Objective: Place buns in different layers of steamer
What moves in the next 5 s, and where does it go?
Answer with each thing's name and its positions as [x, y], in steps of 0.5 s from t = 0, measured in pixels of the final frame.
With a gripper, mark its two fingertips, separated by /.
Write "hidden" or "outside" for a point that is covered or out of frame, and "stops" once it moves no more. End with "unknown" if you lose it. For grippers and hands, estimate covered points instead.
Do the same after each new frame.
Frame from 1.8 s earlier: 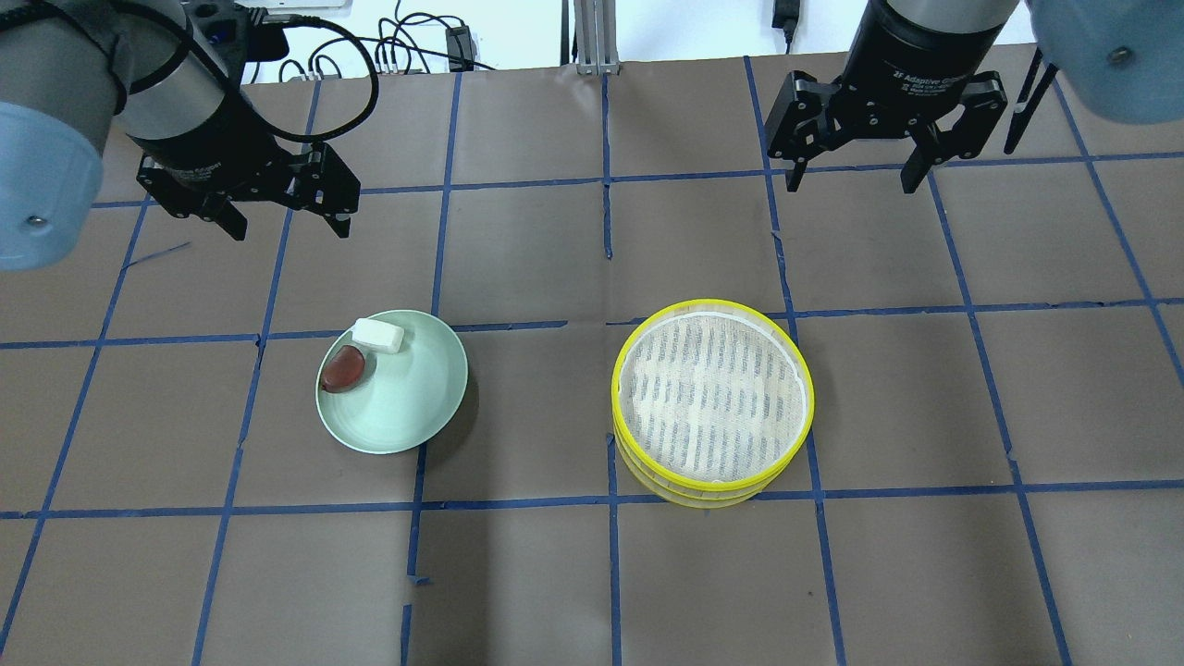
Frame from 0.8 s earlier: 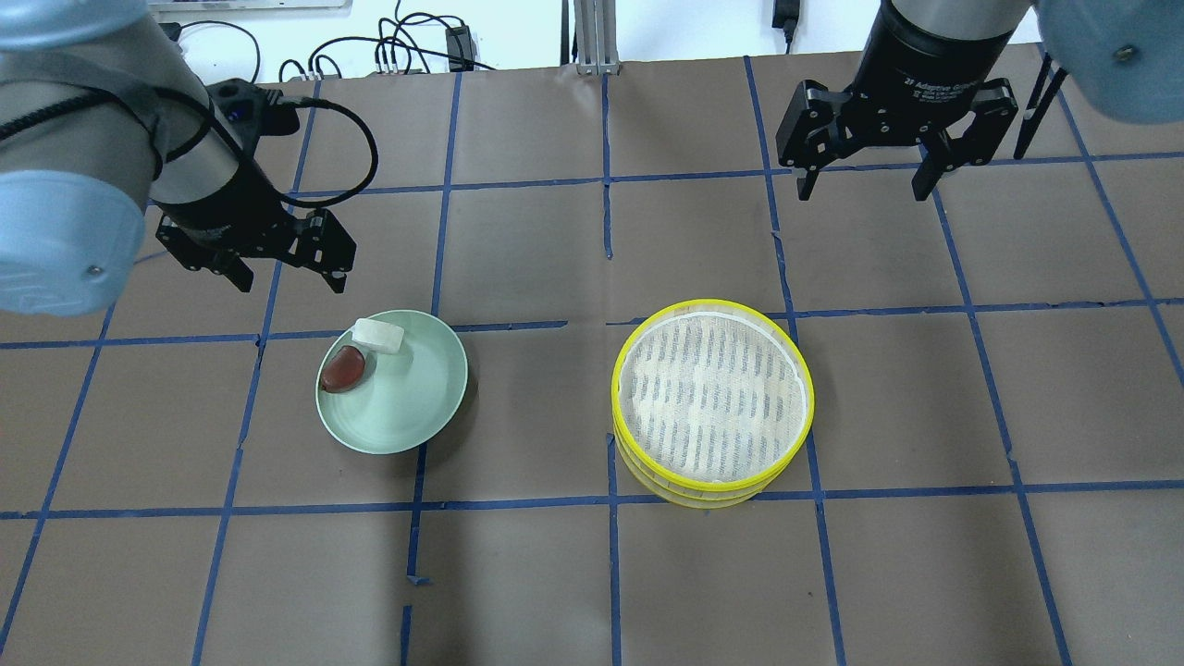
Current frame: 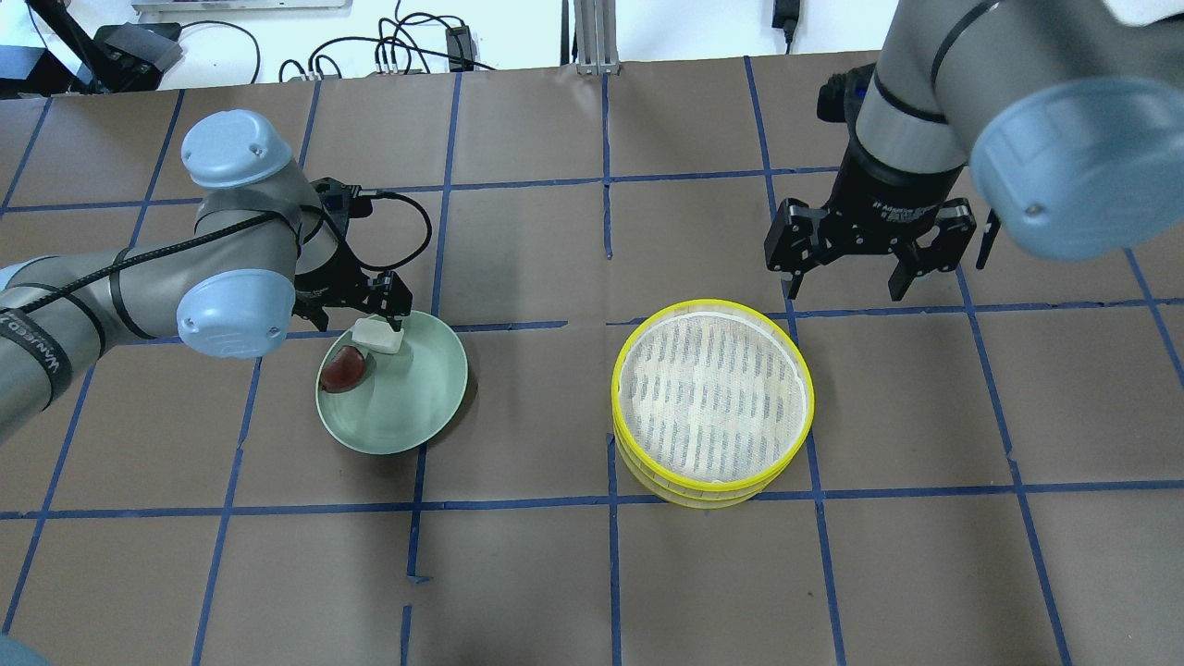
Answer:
white bun: [377, 335] [377, 335] [380, 336] [375, 326] [359, 306] [363, 289] [421, 285] [500, 291] [595, 315] [627, 347] [625, 374]
yellow steamer layer: [712, 398] [712, 398] [712, 398] [711, 394] [709, 385] [726, 370] [798, 336] [899, 334] [936, 344] [936, 346] [907, 345]
yellow steamer layer: [707, 418] [707, 418] [707, 418] [702, 412] [693, 401] [686, 392] stops
robot's left gripper: [328, 328]/[396, 327] [339, 327]/[404, 326] [351, 325]/[406, 324] [370, 334]/[395, 331] [363, 307]/[371, 306] [347, 277]/[355, 276] [404, 273]/[411, 271] [484, 281]/[491, 278] [599, 310]/[604, 307] [611, 342]/[644, 317] [553, 322]/[622, 295]
robot's right gripper: [792, 290]/[888, 292] [770, 348]/[850, 349] [770, 367]/[836, 368] [771, 373]/[832, 374] [784, 377]/[815, 378] [799, 376]/[807, 376] [851, 332]/[859, 332] [1003, 317]/[1011, 316] [1037, 325]/[1044, 324] [1034, 326]/[1042, 325] [1015, 323]/[1022, 322]

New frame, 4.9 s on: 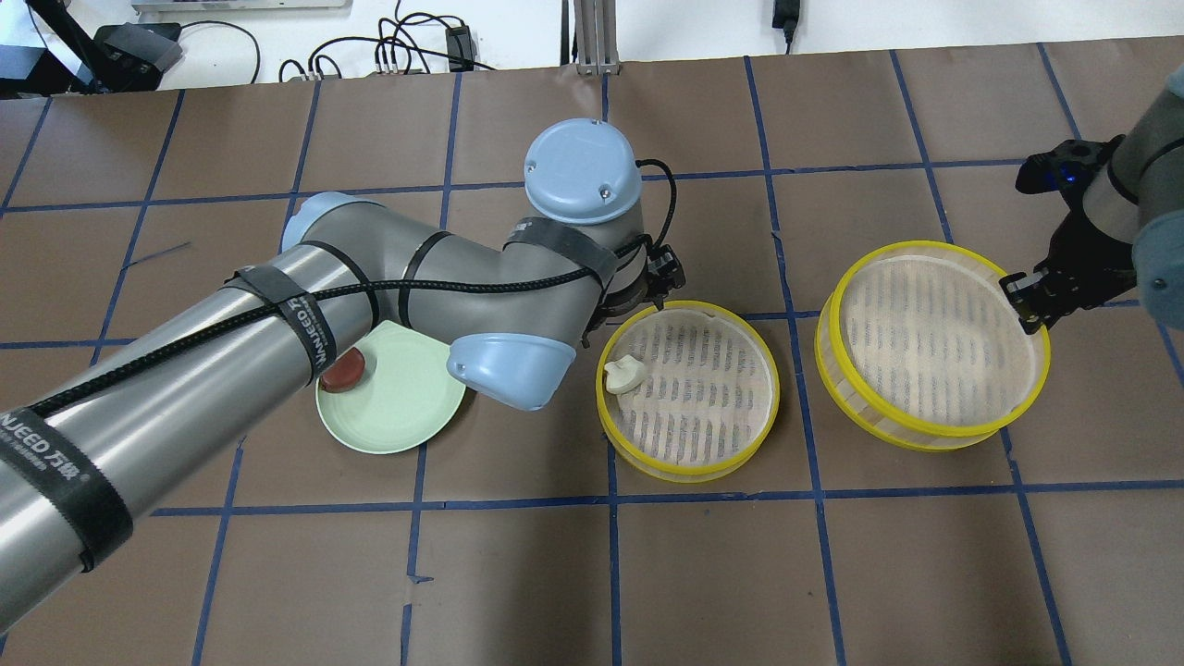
reddish-brown bun: [342, 368] [342, 368] [342, 368] [342, 368] [342, 368] [343, 368] [345, 361] [340, 331] [432, 318] [554, 311] [648, 316]
yellow steamer layer: [932, 346] [834, 341] [762, 351] [692, 362] [690, 370] [695, 375] [705, 382] stops
robot's left gripper: [583, 338]/[649, 303] [450, 299]/[523, 286] [352, 326]/[423, 318] [314, 370]/[383, 357] [310, 374]/[376, 362] [315, 370]/[379, 360] [338, 365]/[357, 362] [335, 332]/[342, 331] [381, 288]/[389, 286] [517, 277]/[524, 273] [656, 308]/[661, 303]
robot's right gripper: [1027, 325]/[1034, 324] [933, 318]/[940, 317] [812, 328]/[819, 326] [779, 340]/[786, 339] [779, 349]/[786, 347] [784, 356]/[791, 355] [796, 361]/[803, 360] [794, 365]/[811, 361] [776, 324]/[845, 313] [805, 208]/[902, 206] [835, 173]/[940, 175]

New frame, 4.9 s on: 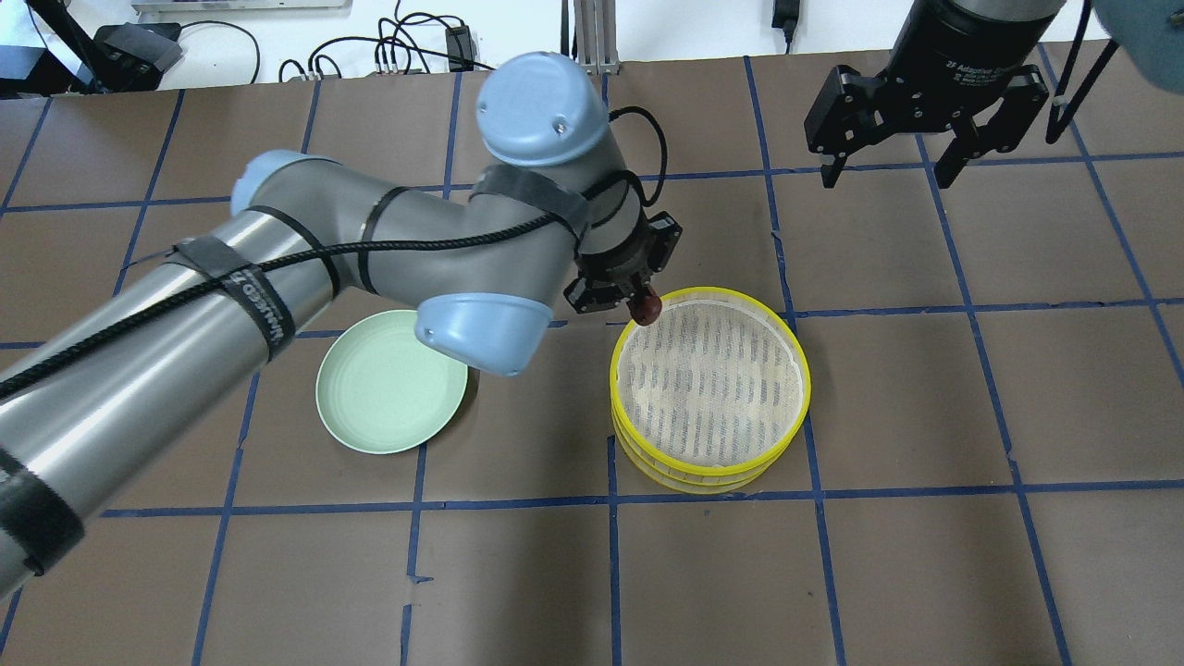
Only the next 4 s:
reddish-brown bun: [644, 305] [659, 345] [673, 386] [673, 438] stops
robot's left gripper: [633, 297]/[639, 293] [655, 330]/[690, 301] [632, 330]/[697, 284] [545, 288]/[618, 262] [360, 232]/[445, 221] [228, 248]/[322, 234] [215, 266]/[311, 251] [220, 279]/[317, 264] [220, 282]/[318, 269]

